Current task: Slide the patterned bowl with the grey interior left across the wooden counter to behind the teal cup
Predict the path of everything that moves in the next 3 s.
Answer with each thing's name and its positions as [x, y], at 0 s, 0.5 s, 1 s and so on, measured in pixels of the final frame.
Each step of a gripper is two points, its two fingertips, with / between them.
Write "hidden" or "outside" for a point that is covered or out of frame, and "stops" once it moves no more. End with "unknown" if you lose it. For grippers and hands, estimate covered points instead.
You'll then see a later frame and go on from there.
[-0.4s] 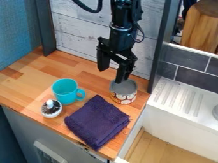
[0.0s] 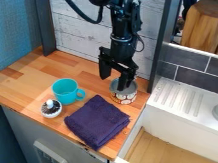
patterned bowl with grey interior: [123, 91] [123, 91] [123, 91] [117, 88] [107, 83] [95, 76] [89, 72]
black robot gripper: [103, 79]/[120, 91] [116, 87]/[135, 99] [129, 96]/[150, 107] [128, 98]/[148, 109] [116, 95]/[136, 106] [98, 85]/[118, 94] [87, 80]/[106, 87]

